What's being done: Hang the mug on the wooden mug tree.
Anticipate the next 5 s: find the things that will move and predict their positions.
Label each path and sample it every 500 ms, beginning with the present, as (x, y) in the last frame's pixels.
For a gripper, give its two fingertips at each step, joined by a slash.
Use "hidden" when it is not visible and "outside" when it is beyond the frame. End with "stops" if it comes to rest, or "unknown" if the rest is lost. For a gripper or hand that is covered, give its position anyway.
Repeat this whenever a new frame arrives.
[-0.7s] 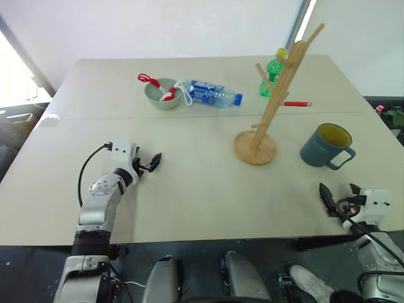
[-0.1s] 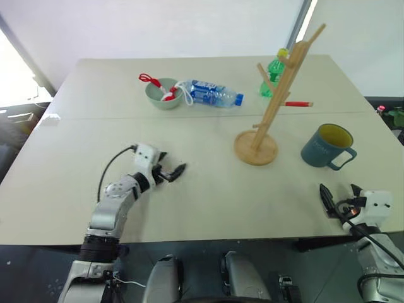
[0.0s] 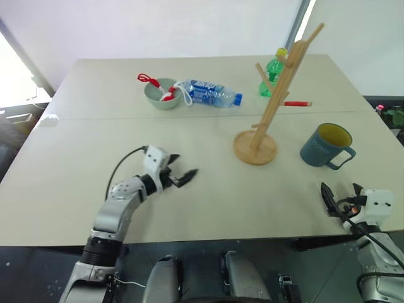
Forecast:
teal mug with yellow interior: (326, 146) (326, 146) (326, 146) (325, 147) (311, 155) (293, 157) (291, 135) (287, 122) (280, 124) (277, 128) (278, 128)
left gripper: (180, 155)/(198, 169) (203, 161)/(218, 183) (227, 168)/(238, 197) (235, 171)/(245, 203) (234, 172)/(244, 204) (232, 167)/(243, 197) (226, 149)/(240, 177) (222, 134)/(237, 161) (219, 127)/(235, 153) (195, 131)/(214, 151) (161, 139)/(182, 149)
right gripper: (323, 182)/(353, 183) (328, 173)/(358, 175) (333, 163)/(363, 168) (334, 159)/(354, 163) (328, 159)/(332, 158) (316, 149)/(320, 146) (315, 123)/(319, 120) (311, 107)/(315, 104) (302, 111)/(312, 103) (306, 133)/(327, 121) (318, 157)/(340, 152)

